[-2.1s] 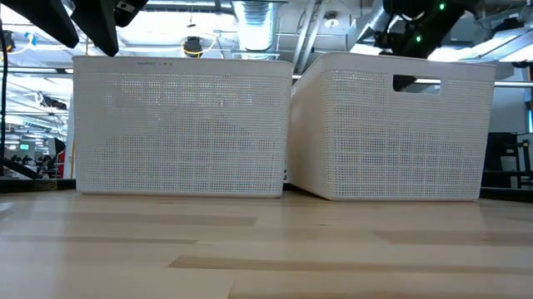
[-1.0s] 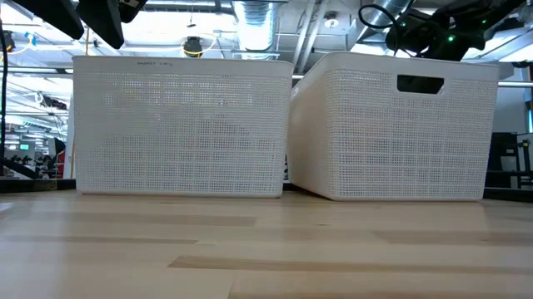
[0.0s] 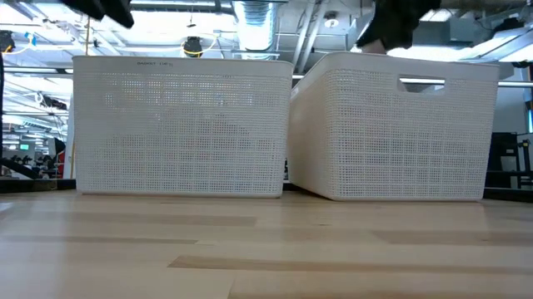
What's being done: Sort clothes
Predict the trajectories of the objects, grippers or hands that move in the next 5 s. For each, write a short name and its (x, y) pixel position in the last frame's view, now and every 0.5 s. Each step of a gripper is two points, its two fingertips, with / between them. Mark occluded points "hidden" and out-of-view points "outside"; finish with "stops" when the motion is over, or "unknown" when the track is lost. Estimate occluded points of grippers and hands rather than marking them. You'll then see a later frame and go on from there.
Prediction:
pink cloth: (380, 76) (387, 27) hidden hidden hidden hidden hidden hidden hidden hidden hidden
left gripper: (99, 19)/(130, 27) outside outside outside outside (72, 18)/(81, 24) (68, 23)/(79, 29) (70, 33)/(81, 38) (70, 35)/(81, 40) (69, 41)/(82, 45) (68, 47)/(82, 51)
right gripper: (358, 46)/(385, 50) outside (377, 54)/(390, 58) (380, 59)/(396, 64) outside outside outside outside (381, 33)/(385, 48) (395, 34)/(400, 50) (413, 35)/(418, 51)

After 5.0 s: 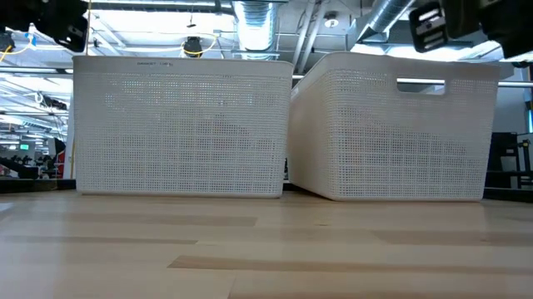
left gripper: (68, 47)/(82, 51) (67, 43)/(79, 47) (68, 72)/(81, 76) (69, 75)/(81, 78) stops
right gripper: (413, 35)/(418, 51) (430, 76)/(436, 95) (423, 86)/(430, 105) (422, 95)/(431, 114) (422, 104)/(432, 123) stops

